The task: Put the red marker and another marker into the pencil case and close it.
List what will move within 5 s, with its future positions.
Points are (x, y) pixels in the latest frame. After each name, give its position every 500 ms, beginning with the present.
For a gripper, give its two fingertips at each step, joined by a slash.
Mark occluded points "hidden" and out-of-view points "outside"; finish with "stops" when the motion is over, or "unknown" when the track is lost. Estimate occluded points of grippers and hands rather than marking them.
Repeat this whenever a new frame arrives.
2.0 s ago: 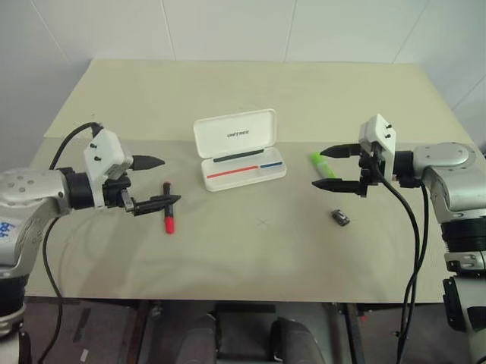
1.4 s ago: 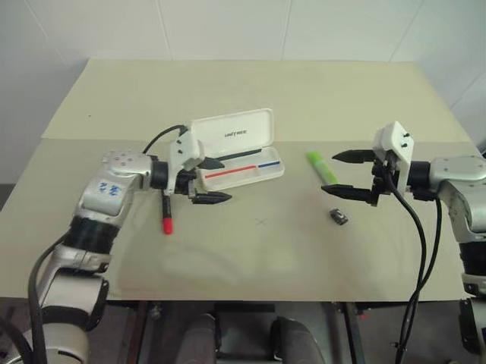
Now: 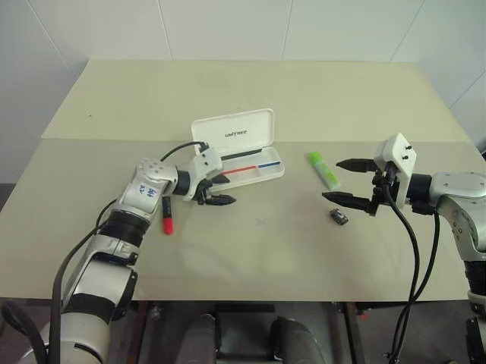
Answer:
white pencil case: (239, 150) (239, 155) (245, 172) (262, 199) (264, 204) (268, 201) (265, 198) (262, 195) (260, 190) (263, 191) (266, 191)
red-capped marker: (168, 208) (168, 208) (168, 208) (168, 208) (168, 208) (168, 208) (168, 208) (168, 208) (167, 208) (161, 209) (156, 210)
left gripper: (230, 180)/(236, 200) (227, 190)/(229, 197) (225, 208)/(227, 213) (238, 233)/(240, 238) (237, 235)/(239, 249) (229, 217)/(235, 258) (184, 201)/(200, 234) (139, 184)/(164, 210) (125, 185)/(153, 202) (138, 191)/(159, 201) (150, 196)/(165, 200)
right gripper: (336, 164)/(322, 194) (337, 164)/(322, 193) (341, 163)/(325, 192) (342, 162)/(327, 190) (342, 161)/(327, 190) (338, 158)/(325, 186) (337, 153)/(325, 182) (336, 148)/(326, 177) (332, 140)/(323, 171) (330, 136)/(321, 169) (329, 133)/(320, 167)

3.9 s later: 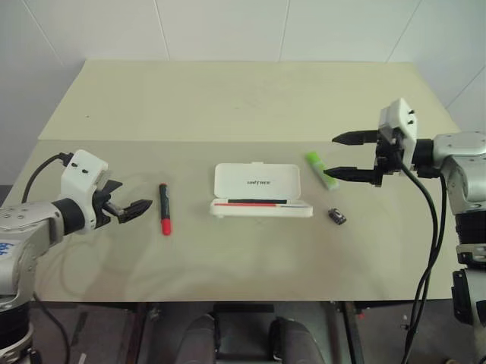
white pencil case: (260, 190) (262, 191) (265, 191) (266, 191) (266, 191) (265, 196) (265, 204) stops
red-capped marker: (168, 208) (162, 209) (157, 210) (185, 198) (260, 193) (262, 202) (263, 209) (264, 214) (264, 215) (262, 212) (260, 210)
left gripper: (122, 184)/(152, 202) (135, 189)/(158, 201) (148, 195)/(164, 200) (187, 186)/(196, 192) (270, 186)/(275, 195) (273, 198)/(276, 206) (274, 208)/(277, 216) (276, 212)/(278, 220) (277, 213)/(277, 222) (279, 199)/(282, 233) (278, 188)/(287, 227)
right gripper: (332, 140)/(323, 171) (330, 137)/(322, 169) (329, 133)/(320, 167) (333, 132)/(322, 167) (349, 135)/(335, 169) (354, 136)/(339, 171) (352, 136)/(336, 171) (352, 136)/(336, 171) (352, 136)/(336, 171) (351, 145)/(334, 175) (349, 164)/(329, 184)

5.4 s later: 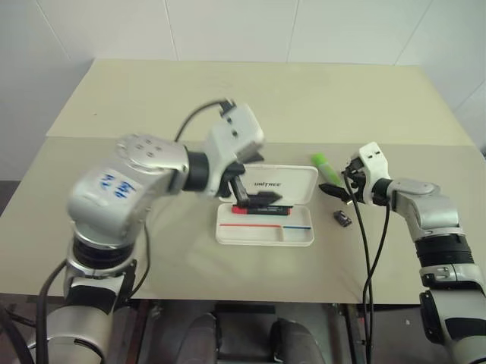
green highlighter marker: (328, 172) (323, 171) (311, 142) (292, 159) (254, 220) (244, 231) stops
small black eraser: (340, 218) (340, 218) (340, 218) (336, 216) hidden hidden hidden (335, 215) (337, 216) (335, 214) (310, 217)
left gripper: (264, 158)/(283, 197) (222, 127)/(241, 166) (202, 137)/(216, 177) (188, 166)/(196, 207) (180, 207)/(183, 250) (183, 210)/(189, 252) (209, 206)/(213, 248) (234, 201)/(238, 244) (243, 199)/(247, 242) (239, 197)/(244, 240) (232, 200)/(239, 243)
right gripper: (341, 172)/(318, 186) (331, 175)/(321, 181) (323, 149)/(315, 160) (307, 160)/(301, 177) (266, 212)/(265, 230) (261, 220)/(260, 236) (299, 210)/(289, 228) (337, 199)/(318, 220) (341, 203)/(323, 220) (330, 208)/(320, 218) (303, 213)/(299, 221)

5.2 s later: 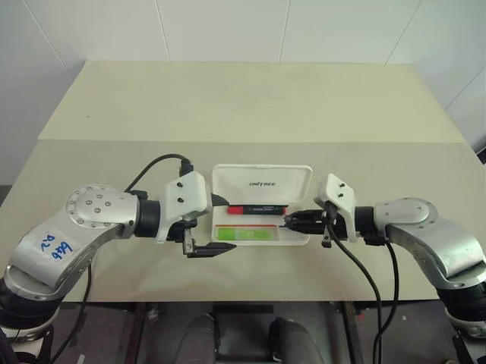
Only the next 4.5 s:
white pencil case: (260, 205) (260, 205) (260, 205) (260, 205) (260, 205) (260, 207) (261, 222) stops
small black eraser: (295, 220) (293, 230) (290, 231) (290, 231) (290, 231) (290, 231) hidden hidden hidden hidden
left gripper: (229, 203)/(236, 246) (226, 202)/(235, 244) (215, 190)/(224, 231) (175, 155)/(187, 186) (202, 166)/(204, 175) (219, 168)/(220, 173) (226, 211)/(227, 214) (200, 213)/(201, 217) (149, 195)/(150, 198) (109, 180)/(110, 183)
right gripper: (286, 216)/(284, 225) (288, 219)/(285, 236) (310, 206)/(309, 242) (343, 175)/(345, 214) (336, 158)/(337, 202) (335, 152)/(335, 197) (334, 152)/(331, 196) (335, 156)/(331, 195) (340, 162)/(334, 195) (344, 166)/(336, 195)

